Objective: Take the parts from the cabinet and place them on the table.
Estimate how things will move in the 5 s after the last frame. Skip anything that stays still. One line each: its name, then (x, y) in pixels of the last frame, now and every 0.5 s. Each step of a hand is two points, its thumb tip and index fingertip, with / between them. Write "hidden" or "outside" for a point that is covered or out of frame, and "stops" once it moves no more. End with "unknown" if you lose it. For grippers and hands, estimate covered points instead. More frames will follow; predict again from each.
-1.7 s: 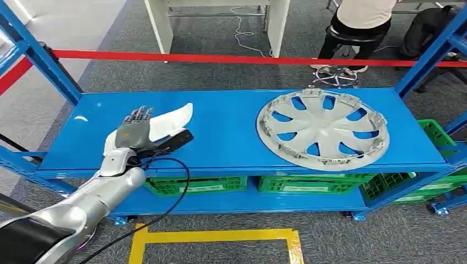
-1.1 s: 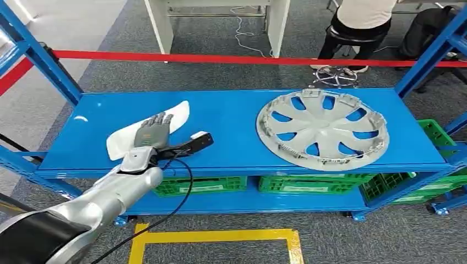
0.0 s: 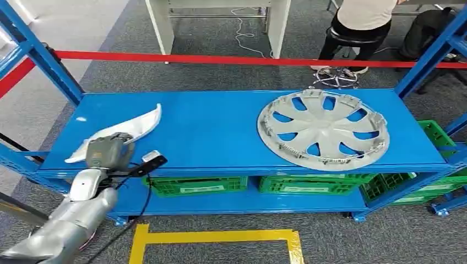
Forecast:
white side-mirror cover: (118, 134) (125, 98) (125, 122) (124, 146) (132, 152) (140, 153) (144, 157) (148, 160) (148, 161) (140, 161) (129, 161)
left robot hand: (132, 144)/(131, 136) (134, 117)/(115, 112) (135, 143)/(115, 137) (136, 168)/(115, 161) (142, 174)/(120, 167) (148, 176)/(125, 169) (152, 180)/(128, 173) (155, 183)/(131, 176) (154, 183)/(130, 176) (148, 182)/(124, 175) (138, 183)/(115, 176)

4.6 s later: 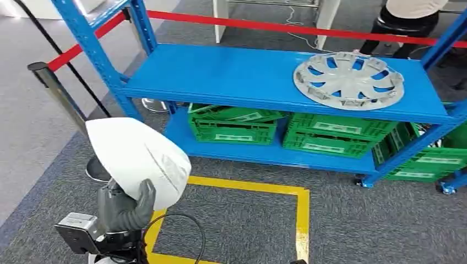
white side-mirror cover: (139, 160) (126, 162) (114, 163) (89, 174) (85, 170) (97, 170) (112, 167) (127, 164) (139, 162) (139, 162) (131, 165)
left robot hand: (147, 182)/(123, 175) (136, 183)/(113, 177) (126, 185)/(102, 179) (103, 195)/(79, 189) (98, 189)/(74, 185) (109, 190)/(84, 185) (123, 188)/(97, 182) (136, 185)/(111, 179) (147, 184)/(122, 176) (147, 184)/(122, 176) (140, 185)/(116, 178)

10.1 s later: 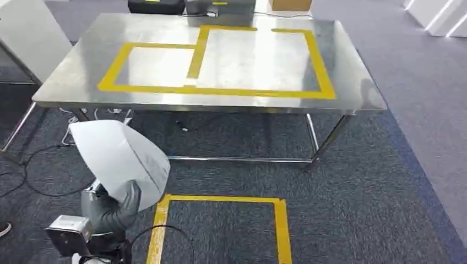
white side-mirror cover: (120, 163) (126, 164) (130, 165) (131, 164) (132, 162) (138, 158) hidden hidden hidden (50, 71) (73, 84)
left robot hand: (132, 182)/(107, 176) (137, 184)/(112, 177) (140, 184)/(116, 177) (142, 184)/(117, 177) (143, 182)/(118, 175) (148, 179)/(122, 170) outside outside outside (70, 82)/(66, 71) (90, 90)/(85, 76)

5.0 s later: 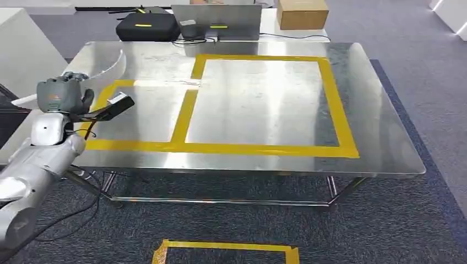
white side-mirror cover: (73, 84) (102, 134) (104, 131) (101, 136) (111, 126) (118, 111) (114, 98) (136, 84) (168, 75) (212, 70) (263, 70)
left robot hand: (90, 90)/(85, 76) (109, 123)/(82, 82) (125, 143)/(91, 120) (128, 173)/(100, 137) (132, 189)/(106, 160) outside outside outside outside outside outside

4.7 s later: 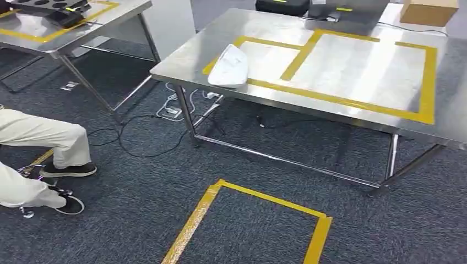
white side-mirror cover: (229, 68) (285, 71) (338, 81) (387, 99) (435, 118) (464, 130) hidden hidden hidden hidden hidden
seated person's hand: outside outside (54, 135)/(47, 137) (101, 121)/(95, 123) (147, 106)/(142, 109) (195, 97)/(190, 100) (242, 96)/(238, 99) (285, 99)/(280, 102) (330, 107)/(325, 110) (381, 124)/(375, 126) (433, 147)/(426, 148)

